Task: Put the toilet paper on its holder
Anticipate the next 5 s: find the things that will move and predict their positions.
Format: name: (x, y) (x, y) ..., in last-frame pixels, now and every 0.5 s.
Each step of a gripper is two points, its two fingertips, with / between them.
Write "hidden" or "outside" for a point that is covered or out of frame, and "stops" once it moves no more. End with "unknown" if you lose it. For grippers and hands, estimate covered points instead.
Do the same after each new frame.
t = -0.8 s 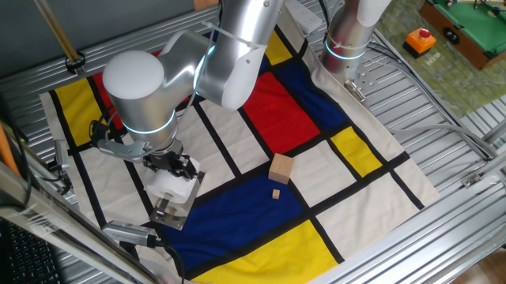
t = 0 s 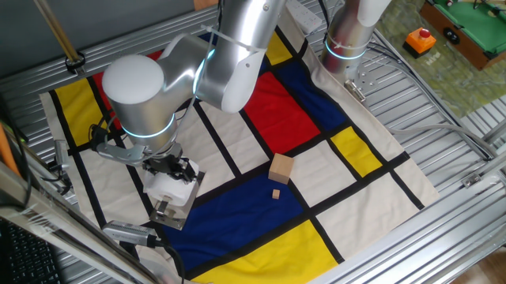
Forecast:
white toilet paper roll: (172, 181) (171, 183) (170, 185) (170, 187) (168, 190) (167, 192) stops
gripper: (187, 181)/(158, 173) (185, 182)/(157, 175) (185, 185)/(156, 177) (184, 187)/(155, 179) (183, 189)/(154, 182) (181, 193)/(152, 186) (181, 194)/(152, 187) (181, 194)/(151, 187) (181, 194)/(149, 188) (183, 193)/(148, 187) (183, 179)/(147, 172)

